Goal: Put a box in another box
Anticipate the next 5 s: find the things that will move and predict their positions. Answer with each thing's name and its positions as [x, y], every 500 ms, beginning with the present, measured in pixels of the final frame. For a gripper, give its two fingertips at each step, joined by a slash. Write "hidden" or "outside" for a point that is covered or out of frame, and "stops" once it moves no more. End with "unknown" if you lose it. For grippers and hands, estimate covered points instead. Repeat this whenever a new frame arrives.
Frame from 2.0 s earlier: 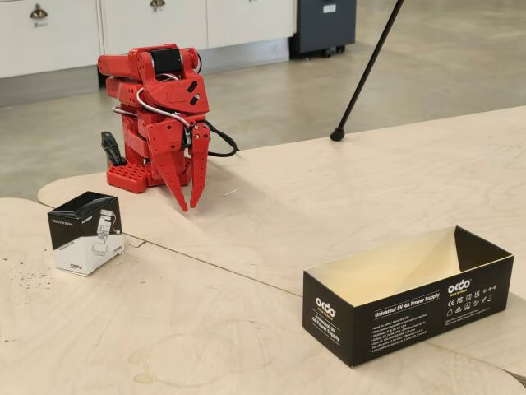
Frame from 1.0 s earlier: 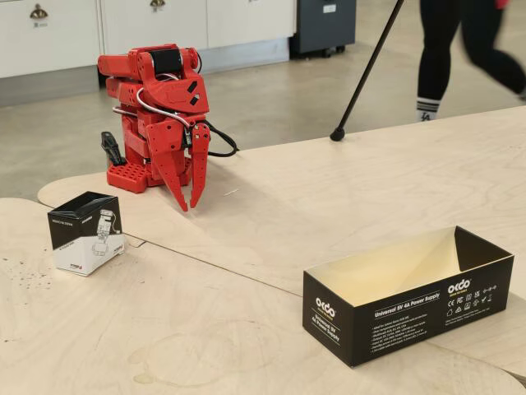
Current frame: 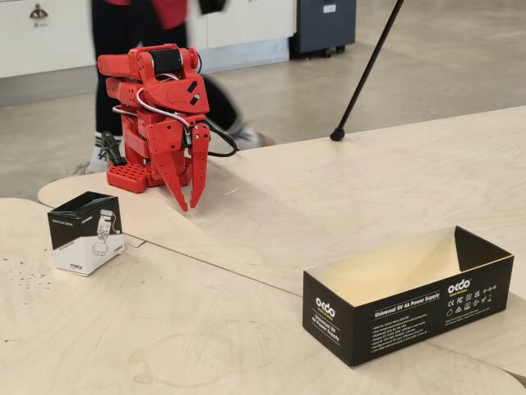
small black and white box: [85, 233] [85, 233] [85, 233] [85, 233] [85, 233] [85, 233] [85, 233] [85, 233] [85, 233] [80, 232] [73, 232]
red robot gripper: [186, 211]/[192, 207] [186, 211]/[192, 207] [186, 210]/[193, 207] [194, 201]/[206, 196] [201, 165]/[236, 152] [144, 149]/[202, 140] [78, 156]/[150, 156] [55, 178]/[128, 179] [43, 201]/[114, 203] [42, 213]/[101, 219] [44, 223]/[89, 233]

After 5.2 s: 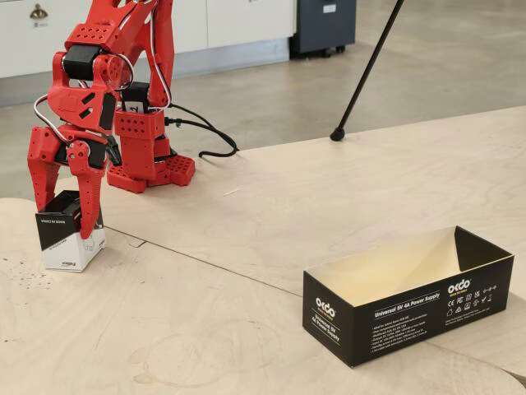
small black and white box: [71, 231] [118, 180] [245, 137] [350, 140] [395, 165] [410, 193] [444, 264] stops
red robot gripper: [45, 226]/[85, 239] [92, 174]/[131, 182] [215, 134]/[256, 130] [317, 141]/[364, 130] [361, 167]/[412, 152] [377, 197]/[428, 180] [381, 221]/[440, 174] [299, 188]/[344, 163] [219, 171]/[245, 166] [186, 205]/[193, 202] [182, 213]/[189, 209]

